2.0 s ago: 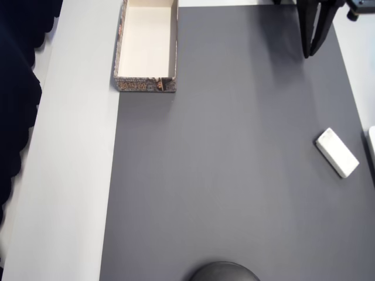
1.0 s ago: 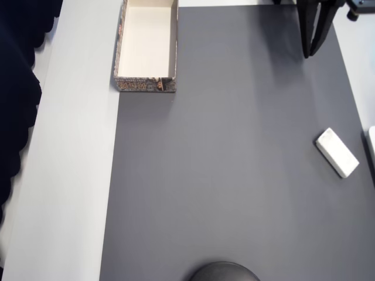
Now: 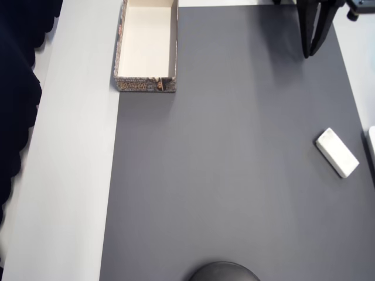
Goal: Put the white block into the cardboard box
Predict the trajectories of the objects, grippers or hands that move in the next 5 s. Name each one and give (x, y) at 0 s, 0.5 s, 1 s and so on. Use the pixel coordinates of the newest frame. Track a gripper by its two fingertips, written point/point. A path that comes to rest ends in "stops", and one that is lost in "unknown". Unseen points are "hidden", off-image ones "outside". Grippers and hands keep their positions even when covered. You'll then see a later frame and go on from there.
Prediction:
black robot gripper: (306, 57)/(311, 55) (308, 59)/(313, 56) (311, 57)/(316, 55) (325, 74)/(331, 72) (331, 96)/(337, 93) (335, 118)/(341, 116) (339, 140)/(345, 138) (340, 145)/(346, 143) (340, 146)/(346, 144) (341, 146)/(349, 140) (341, 146)/(358, 129)

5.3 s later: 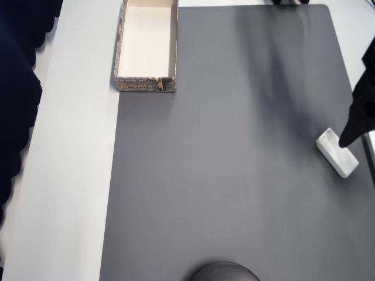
black robot gripper: (342, 146)/(363, 122) (340, 147)/(363, 121) (339, 149)/(363, 122) (337, 155)/(361, 127) (333, 156)/(357, 127) (330, 156)/(354, 128) (328, 160)/(351, 132) (329, 167)/(352, 138) (329, 170)/(352, 140) (329, 168)/(351, 142) (329, 167)/(347, 145)

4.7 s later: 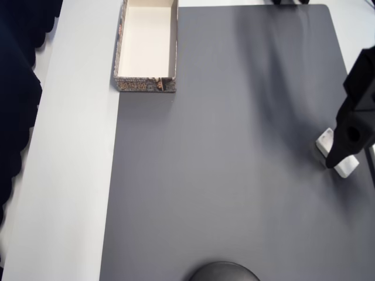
white block: (337, 153) (336, 154) (335, 155) (335, 156) (335, 156) (339, 141) (342, 123) (336, 105) (293, 81) (234, 38) (189, 6)
black robot gripper: (329, 167)/(350, 142) (329, 167)/(346, 146) (329, 165)/(343, 149) (329, 164)/(343, 149) (329, 164)/(343, 149) (333, 149)/(348, 134) (335, 130)/(352, 115) (328, 112)/(347, 97) (282, 83)/(303, 73) (223, 37)/(244, 33) outside

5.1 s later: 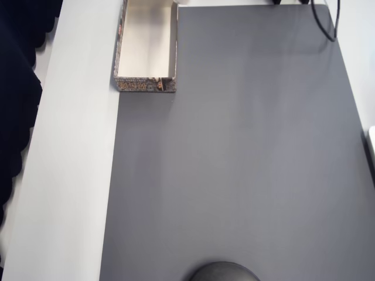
white block: (182, 1) (163, 2) (150, 11) (147, 23) (148, 30) (149, 35) (148, 33) (147, 34) (146, 37) (145, 41) (145, 41)
black robot gripper: outside (146, 0)/(166, 2) (142, 7)/(161, 10) (139, 19)/(158, 22) (139, 27)/(158, 29) (141, 32)/(159, 33) (139, 31)/(158, 32) (138, 31)/(158, 33) (137, 33)/(163, 35) (137, 29)/(168, 33) (138, 12)/(168, 22)

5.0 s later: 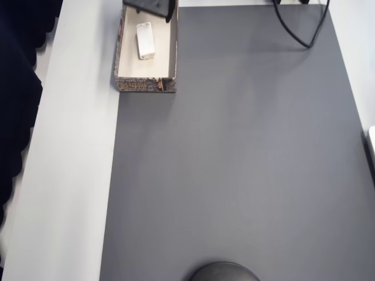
black robot gripper: (138, 12)/(168, 22) (182, 11)/(189, 12) (236, 33)/(243, 33) (295, 71)/(302, 69) (329, 75)/(336, 73) (336, 68)/(343, 66) (333, 65)/(339, 63) (327, 64)/(334, 62) (319, 60)/(325, 58) (308, 58)/(314, 56) (304, 57)/(310, 55)

